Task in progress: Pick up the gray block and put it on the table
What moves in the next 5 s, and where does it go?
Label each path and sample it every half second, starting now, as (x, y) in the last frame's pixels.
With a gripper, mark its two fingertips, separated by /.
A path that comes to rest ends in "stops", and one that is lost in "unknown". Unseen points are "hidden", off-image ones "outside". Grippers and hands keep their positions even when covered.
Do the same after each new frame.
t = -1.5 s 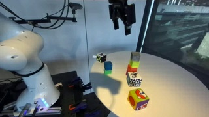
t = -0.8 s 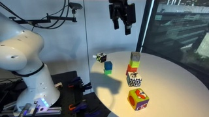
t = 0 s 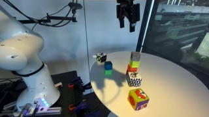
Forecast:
gray block: (135, 57) (135, 57) (135, 57) (135, 57) (135, 57) (135, 57) (135, 57) (135, 57) (135, 56) (137, 56) (140, 57)
gripper: (131, 32)/(122, 28) (133, 34)/(126, 31) (136, 40)/(130, 37) (138, 46)/(133, 42) (137, 49)/(132, 46) (139, 51)/(134, 48) (139, 54)/(134, 51) (138, 56)/(134, 53) (137, 58)/(134, 55) (137, 55)/(135, 53) (141, 54)/(138, 52)

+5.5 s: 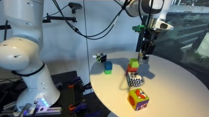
gray block: (143, 58) (143, 67) (144, 74) (143, 80) (141, 84) (141, 86) (143, 91) (146, 93) stops
gripper: (144, 59)/(142, 57) (145, 68)/(143, 65) (145, 75)/(143, 72) (145, 81)/(143, 78) (142, 84)/(140, 80) (141, 86)/(139, 82) (142, 85)/(138, 78) (144, 78)/(139, 71) (140, 67)/(135, 62) (136, 55)/(129, 51) (132, 40)/(124, 37)

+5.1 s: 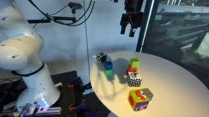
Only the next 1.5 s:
gripper: (130, 37)/(122, 34) (125, 29)/(117, 27) (121, 24)/(114, 23) (120, 24)/(113, 23)

